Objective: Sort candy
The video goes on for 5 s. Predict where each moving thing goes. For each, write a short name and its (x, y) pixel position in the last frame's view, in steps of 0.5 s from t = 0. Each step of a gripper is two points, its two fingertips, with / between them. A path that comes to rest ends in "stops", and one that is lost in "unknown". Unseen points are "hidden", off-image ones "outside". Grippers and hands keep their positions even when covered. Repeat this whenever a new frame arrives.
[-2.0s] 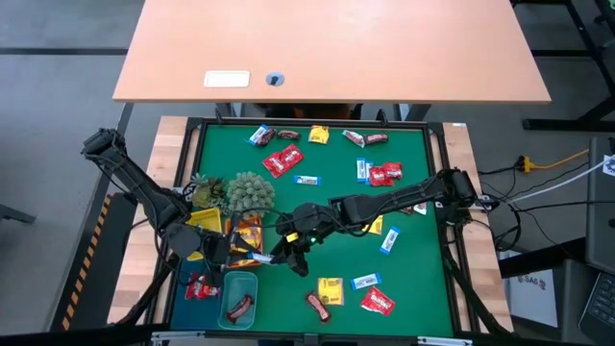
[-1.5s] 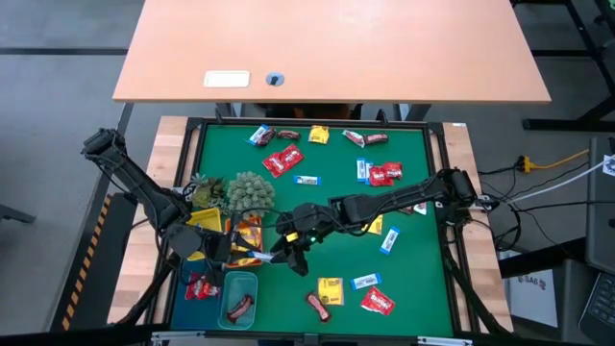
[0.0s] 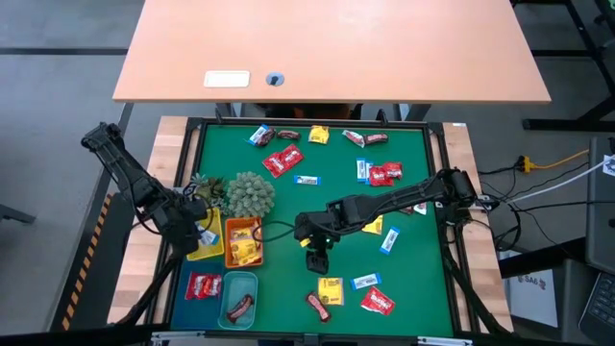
blue and white candy bar: hidden hidden hidden hidden hidden hidden hidden hidden hidden (288, 260) (275, 262)
robot's left gripper: (199, 236)/(200, 238) (198, 232)/(199, 239) (202, 229)/(203, 236) (203, 227)/(205, 235) (204, 227)/(205, 234) (204, 227)/(205, 234) (206, 227)/(208, 234) (227, 224)/(227, 232) (239, 234)/(238, 243) (253, 249)/(251, 259) (265, 258)/(262, 267)
robot's right gripper: (306, 262)/(309, 247) (309, 258)/(308, 243) (324, 234)/(318, 220) (328, 230)/(319, 218) (331, 235)/(323, 223) (331, 240)/(323, 228) (331, 240)/(326, 234) (328, 249)/(325, 242) (309, 266)/(305, 259) (291, 266)/(287, 259) (276, 267)/(273, 260)

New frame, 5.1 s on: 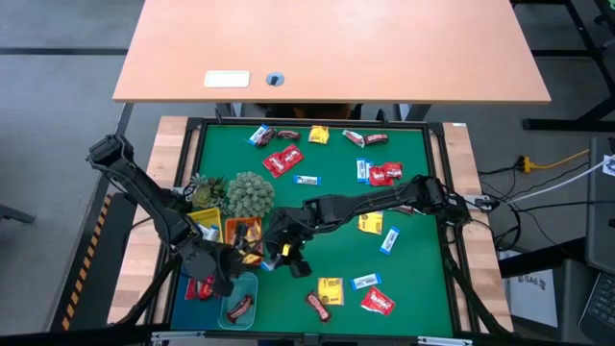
blue and white candy bar: (272, 262) (267, 263) (266, 263) (266, 262) (263, 264) (257, 259) (210, 238) stops
robot's left gripper: (265, 259)/(262, 268) (265, 259)/(263, 268) (264, 263)/(264, 264) (264, 263)/(264, 264) (264, 264)/(263, 266) (254, 257)/(253, 259) (209, 240)/(209, 241) (205, 229)/(206, 233) (207, 231)/(209, 238) (221, 238)/(223, 245) (222, 237)/(223, 244)
robot's right gripper: (274, 267)/(271, 260) (268, 268)/(265, 260) (268, 267)/(265, 259) (269, 266)/(266, 258) (276, 268)/(270, 251) (307, 264)/(301, 247) (319, 266)/(314, 249) (327, 284)/(320, 266) (352, 300)/(344, 281) (367, 293)/(362, 273) (359, 290)/(359, 272)

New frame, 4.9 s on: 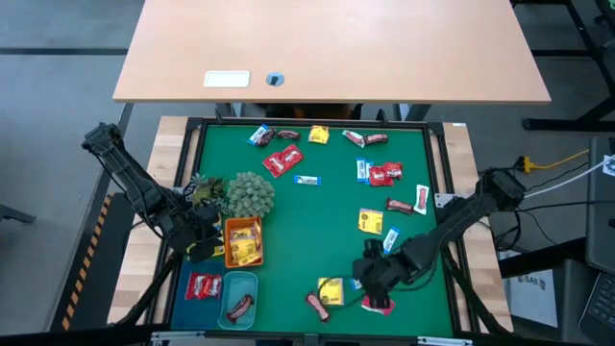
blue and white candy bar: (365, 281) (365, 281) (365, 281) (365, 279) (364, 279) hidden (347, 277) (322, 271) (308, 276) stops
robot's left gripper: (222, 237)/(223, 244) (223, 236)/(225, 243) (225, 236)/(226, 243) (226, 237)/(227, 244) (234, 235)/(235, 243) (245, 244)/(245, 252) (262, 261)/(259, 271) (279, 278)/(275, 287) (289, 271)/(286, 280) (293, 273)/(289, 282) (295, 271)/(291, 279)
robot's right gripper: (361, 288)/(360, 270) (361, 289)/(362, 272) (361, 287)/(360, 269) (361, 287)/(360, 269) (361, 286)/(360, 269) (359, 281)/(359, 273) (345, 284)/(344, 275) (312, 275)/(312, 267) (303, 284)/(301, 276) (299, 281)/(298, 273) (296, 278)/(295, 270)

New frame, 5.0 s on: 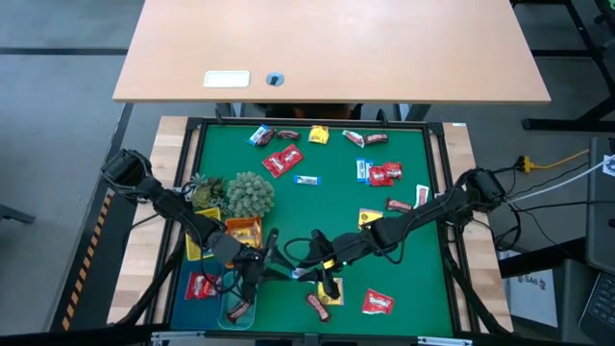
blue and white candy bar: (305, 273) (302, 272) (300, 271) (298, 271) (286, 274) (237, 258) (207, 248) (206, 244) (204, 241) stops
robot's left gripper: (295, 271)/(291, 279) (296, 270)/(292, 279) (295, 272)/(293, 276) (295, 273)/(294, 275) (287, 277)/(286, 280) (231, 256)/(230, 258) (202, 240)/(202, 242) (207, 223)/(208, 228) (208, 224)/(210, 231) stops
robot's right gripper: (296, 278)/(295, 270) (293, 274)/(292, 265) (292, 274)/(292, 265) (292, 275)/(291, 264) (304, 275)/(299, 255) (324, 271)/(322, 252) (326, 270)/(325, 251) (332, 268)/(331, 250) (358, 253)/(360, 236) (382, 235)/(391, 221) (378, 241)/(391, 238)

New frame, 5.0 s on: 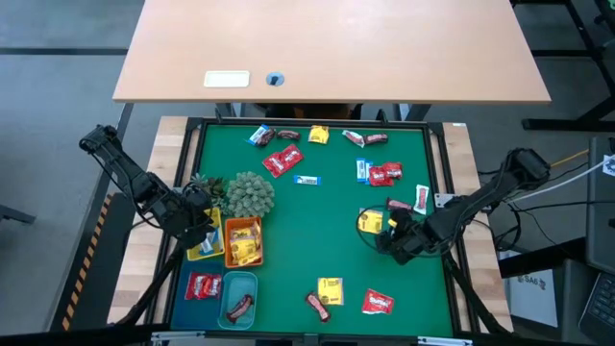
blue and white candy bar: hidden (389, 240) (389, 240) (389, 240) hidden hidden hidden (352, 270) (341, 272) stops
robot's left gripper: (213, 224)/(215, 231) (213, 224)/(215, 231) (214, 224)/(215, 231) (215, 223)/(216, 230) (216, 224)/(217, 231) (222, 221)/(224, 228) (240, 220)/(241, 229) (271, 244)/(269, 254) (302, 261)/(300, 271) (327, 268)/(323, 278) (329, 269)/(325, 279)
robot's right gripper: (378, 241)/(391, 238) (374, 245)/(387, 243) (377, 250)/(388, 241) (384, 255)/(382, 238) (388, 255)/(383, 239) (390, 255)/(387, 248) (374, 265)/(372, 257) (343, 277)/(341, 268) (336, 279)/(334, 269) stops

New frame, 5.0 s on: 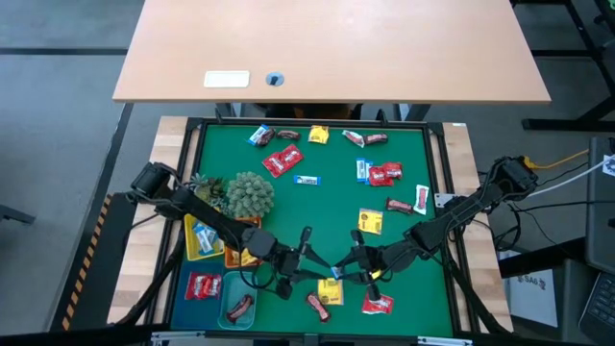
blue and white candy bar: (340, 272) (339, 272) (339, 272) (338, 272) (338, 273) (338, 273) (336, 275) (335, 276) (333, 278) (324, 281) (273, 263)
robot's left gripper: (329, 269)/(325, 279) (330, 266)/(327, 276) (330, 267)/(326, 277) (330, 267)/(328, 272) (328, 272)/(327, 274) (328, 273)/(328, 273) (328, 273)/(328, 273) (328, 273)/(328, 273) (327, 276)/(327, 276) (321, 282)/(321, 282) (270, 262)/(270, 262)
robot's right gripper: (336, 278)/(334, 268) (334, 279)/(331, 269) (334, 279)/(331, 269) (334, 279)/(331, 269) (334, 279)/(331, 269) (334, 279)/(331, 269) (333, 279)/(330, 264) (334, 281)/(330, 261) (338, 281)/(333, 261) (346, 276)/(339, 255) (347, 278)/(341, 258)

